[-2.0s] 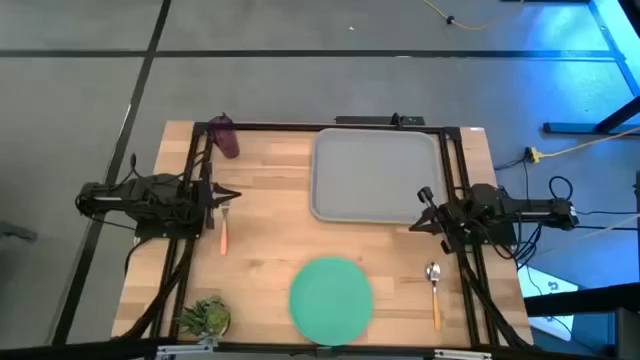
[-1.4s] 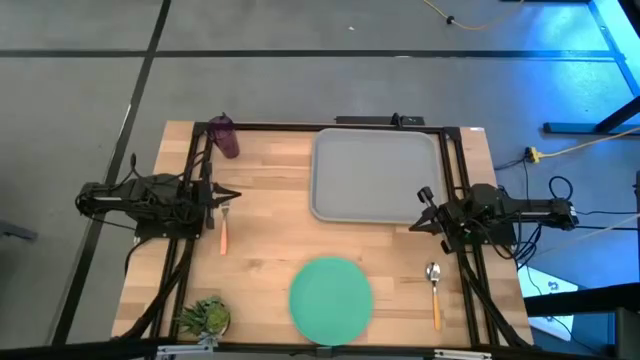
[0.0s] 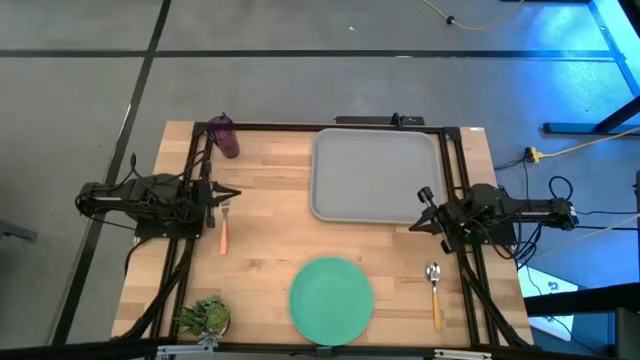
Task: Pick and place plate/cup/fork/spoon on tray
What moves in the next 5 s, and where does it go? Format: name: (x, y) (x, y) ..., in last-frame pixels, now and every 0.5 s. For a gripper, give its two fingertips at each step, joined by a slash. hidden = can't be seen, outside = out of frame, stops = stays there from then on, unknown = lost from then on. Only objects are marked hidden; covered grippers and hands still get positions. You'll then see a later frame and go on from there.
robot's left gripper: (242, 193)/(242, 193) (243, 190)/(243, 190) (231, 165)/(231, 165) (238, 148)/(238, 148) (224, 125)/(224, 125) (224, 127)/(224, 127) (225, 127)/(225, 128) (224, 130)/(228, 131) (231, 133)/(235, 134) stops
robot's right gripper: (410, 230)/(409, 229) (411, 229)/(410, 228) (411, 228)/(411, 227) (407, 216)/(407, 215) (410, 202)/(410, 201) (406, 189)/(406, 188) (406, 184)/(406, 183) stops

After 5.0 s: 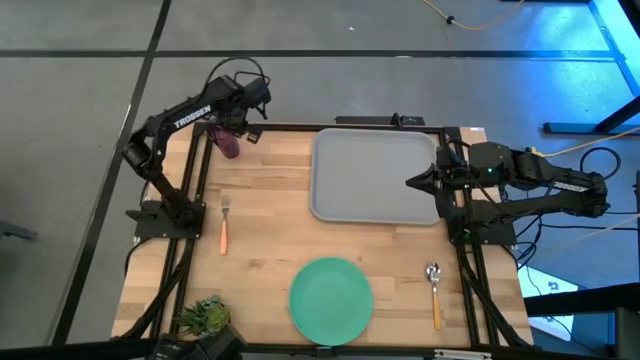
purple plastic cup: (224, 137) (222, 138) (223, 136) (236, 126) (284, 133) (323, 140) (325, 144) (326, 148) stops
robot's left gripper: (229, 131)/(233, 133) (230, 134)/(233, 136) (231, 137)/(232, 137) (250, 130)/(250, 130) (292, 126)/(292, 126) (322, 147)/(322, 147) (326, 152)/(326, 152) (327, 160)/(327, 161) (328, 159)/(328, 162) (327, 154)/(327, 157) (330, 152)/(329, 155)

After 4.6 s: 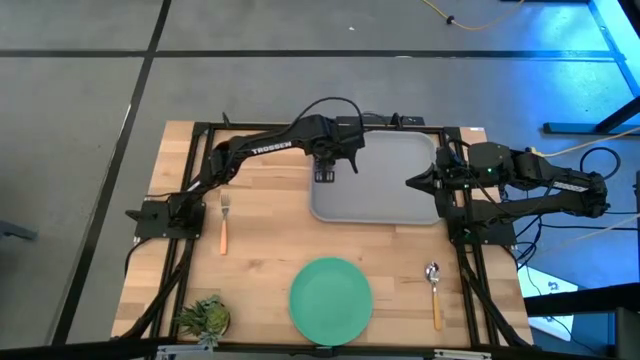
robot's left gripper: (329, 153)/(329, 156) (330, 151)/(329, 154) (331, 146)/(331, 149) (326, 148)/(326, 151) (315, 178)/(315, 179) (302, 187)/(302, 187) (302, 189)/(302, 189) (300, 189)/(300, 189) (304, 186)/(304, 186) (300, 168)/(300, 168) (298, 162)/(298, 162)
robot's right gripper: (406, 184)/(406, 183) (406, 184)/(406, 183) (406, 184)/(406, 184) (408, 185)/(409, 185) (402, 184)/(403, 184) (426, 193)/(427, 193) (440, 186)/(441, 185) (432, 187)/(433, 187) (417, 186)/(417, 186) (406, 186)/(407, 186) (394, 186)/(394, 186)

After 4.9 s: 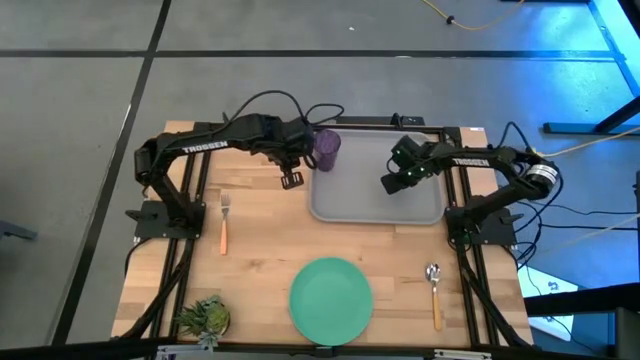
purple plastic cup: (326, 150) (323, 150) (320, 150) (317, 150) (310, 150) (307, 150) (305, 150) (294, 150) (290, 149) stops
grey tray: (376, 176) (373, 176) (369, 176) (366, 176) (360, 176) (357, 176) (355, 176) (344, 176) stops
robot's left gripper: (298, 162)/(298, 162) (298, 162)/(298, 162) (298, 162)/(298, 162) (298, 162)/(298, 162) (298, 162)/(298, 162) (298, 162)/(298, 162) (298, 162)/(298, 162) (298, 162)/(298, 162) (297, 163)/(297, 163) (277, 172)/(277, 172) (257, 194)/(258, 195)
robot's right gripper: (396, 186)/(396, 185) (380, 182)/(381, 181) (388, 173)/(389, 173) (387, 177)/(388, 177) (379, 176)/(379, 175) (389, 164)/(389, 164) (388, 173)/(389, 173) (373, 174)/(373, 173) (369, 161)/(370, 160) (366, 160)/(367, 159) (364, 159)/(364, 159)

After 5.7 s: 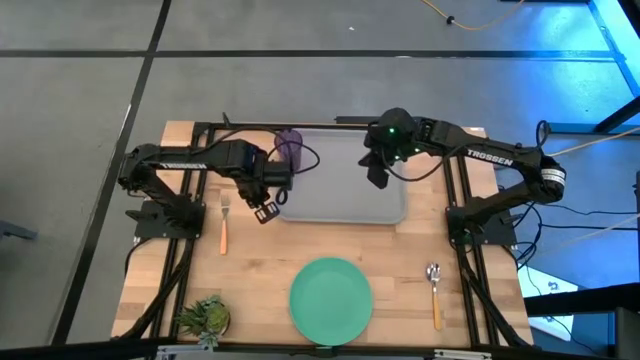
robot's left gripper: (258, 199)/(259, 201) (258, 192)/(260, 194) (259, 192)/(260, 194) (271, 193)/(272, 196) stops
robot's right gripper: (359, 165)/(359, 164) (360, 187)/(360, 186) (359, 210)/(358, 206) (359, 235)/(357, 231) (350, 257)/(348, 254) (344, 264)/(343, 261) (343, 264)/(342, 261) stops

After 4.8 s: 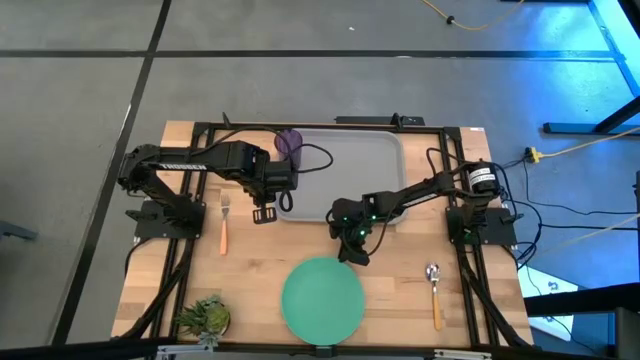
green plate: (322, 301) (321, 301) (322, 301) (324, 299) (329, 293) (333, 282) (332, 249) (335, 216) (342, 185) stops
robot's right gripper: (340, 262)/(339, 258) (340, 262)/(339, 259) (337, 264)/(337, 261) (335, 263)/(335, 262) (337, 261)/(337, 261) (340, 244)/(340, 244) (348, 215)/(348, 215) (359, 188)/(359, 188) (365, 157)/(365, 157) (364, 159)/(364, 159) (362, 162)/(363, 161)

